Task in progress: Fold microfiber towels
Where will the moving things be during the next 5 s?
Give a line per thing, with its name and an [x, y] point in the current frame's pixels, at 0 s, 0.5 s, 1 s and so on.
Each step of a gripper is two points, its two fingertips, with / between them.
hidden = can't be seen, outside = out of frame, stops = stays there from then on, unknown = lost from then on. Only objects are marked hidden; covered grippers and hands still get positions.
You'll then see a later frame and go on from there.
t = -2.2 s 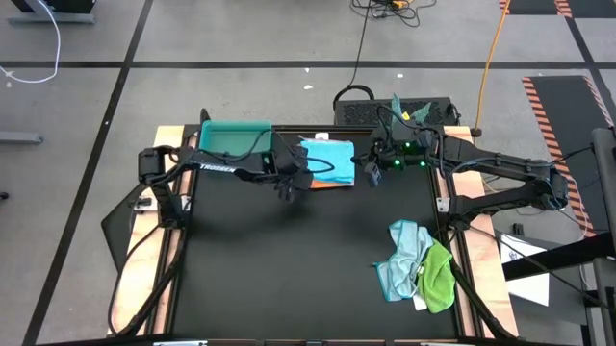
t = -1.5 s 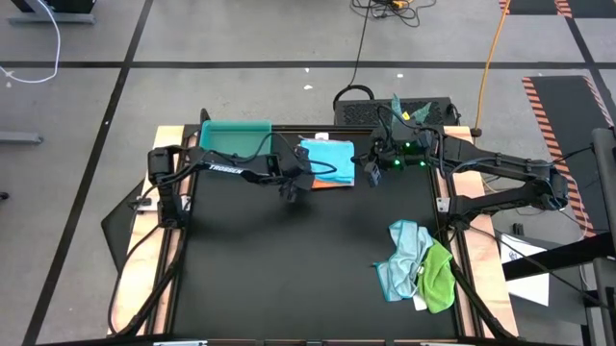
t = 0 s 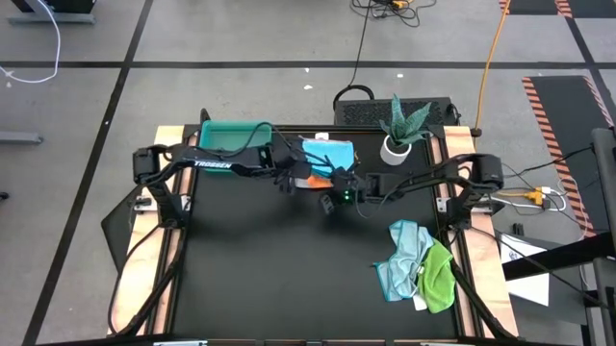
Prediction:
bright blue folded towel: [327, 161] [327, 161] [327, 161] [323, 161] [318, 162] [312, 163] stops
robot's left gripper: [305, 164]/[305, 164] [303, 166]/[303, 166] [303, 167]/[303, 167] [302, 170]/[302, 170] [286, 173]/[286, 174] [297, 176]/[297, 180] [282, 155]/[284, 158] [284, 159]/[286, 162] [289, 139]/[293, 147] [284, 146]/[288, 154] [283, 147]/[287, 155]
robot's right gripper: [321, 194]/[321, 194] [317, 180]/[317, 180] [316, 178]/[316, 178] [300, 177]/[300, 177] [299, 183]/[299, 183] [305, 177]/[305, 177] [315, 175]/[315, 175] [330, 158]/[330, 158] [343, 157]/[343, 157] stops

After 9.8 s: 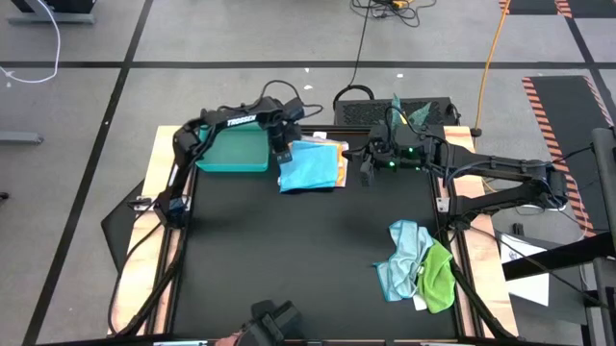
robot's left gripper: [279, 149]/[281, 154] [282, 152]/[283, 156] [283, 153]/[285, 157] [285, 155]/[286, 159] [285, 156]/[286, 161] [288, 160]/[289, 161] [289, 149]/[289, 149] [290, 144]/[290, 144] [292, 138]/[293, 143] [283, 135]/[288, 144] [290, 129]/[299, 139]
robot's right gripper: [343, 153]/[343, 153] [343, 153]/[343, 153] [343, 153]/[343, 153] [343, 153]/[343, 153] [342, 155]/[342, 155] [342, 155]/[342, 155] [342, 155]/[342, 155] [342, 155]/[342, 155] [342, 155]/[342, 155] [343, 157]/[343, 157] [350, 176]/[350, 176]

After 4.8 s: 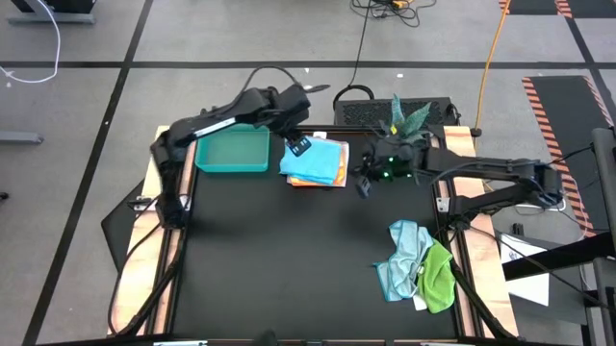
robot's left gripper: [292, 132]/[299, 141] [287, 137]/[297, 147] [258, 153]/[271, 160] [257, 150]/[270, 158] [257, 150]/[270, 158] [257, 150]/[270, 159] [258, 153]/[270, 161] [258, 153]/[270, 161] [258, 152]/[270, 160] [258, 152]/[270, 160] [263, 144]/[275, 153]
robot's right gripper: [348, 170]/[348, 170] [347, 178]/[349, 175] [336, 184]/[339, 181] [333, 180]/[336, 178] [332, 179]/[335, 177] [329, 176]/[332, 174] [328, 177]/[330, 176] [336, 170]/[336, 170] [341, 169]/[342, 169] [341, 176]/[346, 172] [341, 162]/[345, 157]

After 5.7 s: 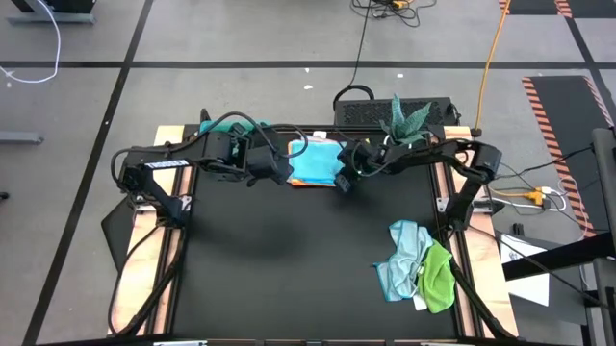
robot's left gripper: [267, 140]/[279, 150] [267, 142]/[279, 151] [268, 141]/[279, 151] [276, 146]/[287, 156] [295, 141]/[307, 149] [304, 139]/[313, 150] [313, 157]/[322, 167] stops
robot's right gripper: [335, 175]/[335, 175] [340, 166]/[340, 166] [377, 195]/[377, 195] [378, 185]/[378, 185] [379, 184]/[379, 184] [378, 193]/[378, 193] [399, 199]/[400, 195] [415, 213]/[418, 207] [412, 223]/[414, 217] stops

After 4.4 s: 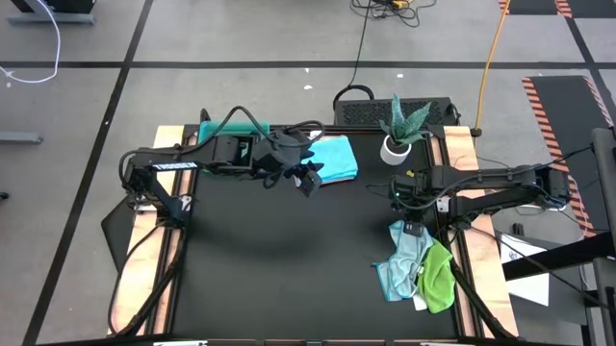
pale blue microfiber towel: [403, 261] [403, 261] [403, 261] [402, 258] [399, 253] [340, 186] [338, 181] stops
robot's left gripper: [315, 154]/[323, 165] [315, 155]/[323, 165] [315, 156]/[323, 167] [315, 156]/[323, 167] [309, 147]/[319, 158] [300, 142]/[311, 151] [286, 169]/[298, 176] [295, 195]/[305, 201] [306, 193]/[315, 199] [301, 182]/[311, 189] [313, 197]/[321, 206]
robot's right gripper: [407, 224]/[409, 216] [408, 224]/[410, 218] [410, 226]/[412, 219] [411, 225]/[411, 223] [390, 211]/[390, 211] [362, 154]/[362, 154] [351, 156]/[351, 156] [352, 155]/[352, 155] [353, 156]/[353, 156] [356, 146]/[356, 146] [354, 143]/[354, 143]

